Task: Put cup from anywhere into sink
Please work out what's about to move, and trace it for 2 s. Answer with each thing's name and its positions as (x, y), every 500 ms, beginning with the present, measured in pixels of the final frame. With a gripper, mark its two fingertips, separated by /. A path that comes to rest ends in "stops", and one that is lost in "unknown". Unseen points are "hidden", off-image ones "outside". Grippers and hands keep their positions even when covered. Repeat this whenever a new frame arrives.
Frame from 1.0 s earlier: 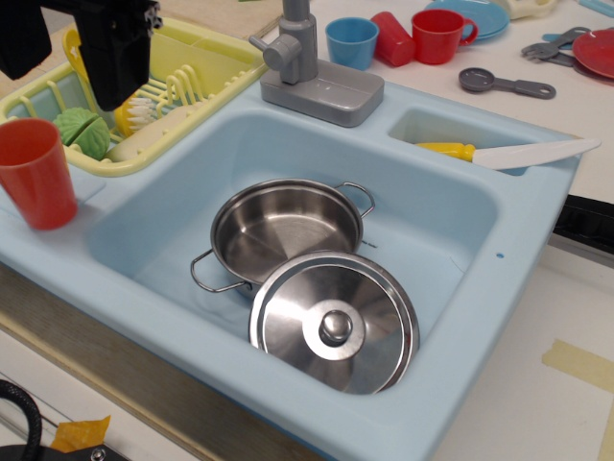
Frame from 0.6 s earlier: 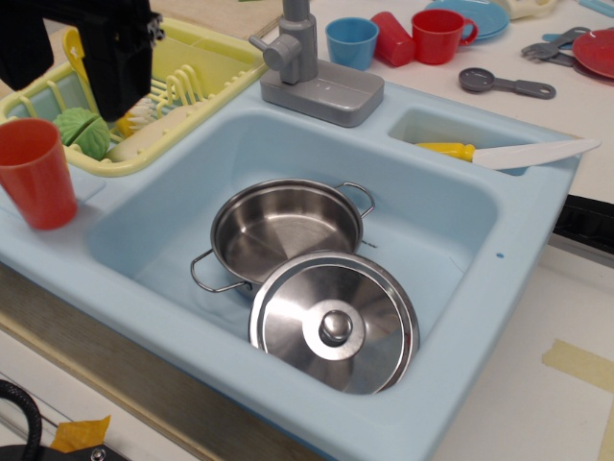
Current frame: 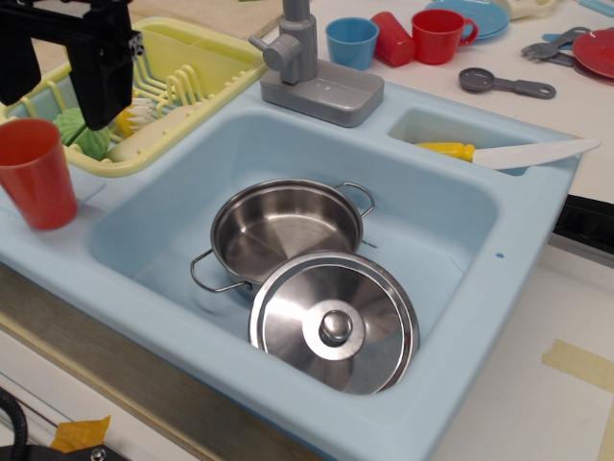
red plastic tumbler: (35, 173) (35, 173) (35, 172) (41, 157) (52, 132)
black robot gripper: (19, 96)/(104, 122) (8, 136)/(88, 159) (17, 165)/(94, 183) (36, 160)/(87, 173) (65, 128)/(77, 134)

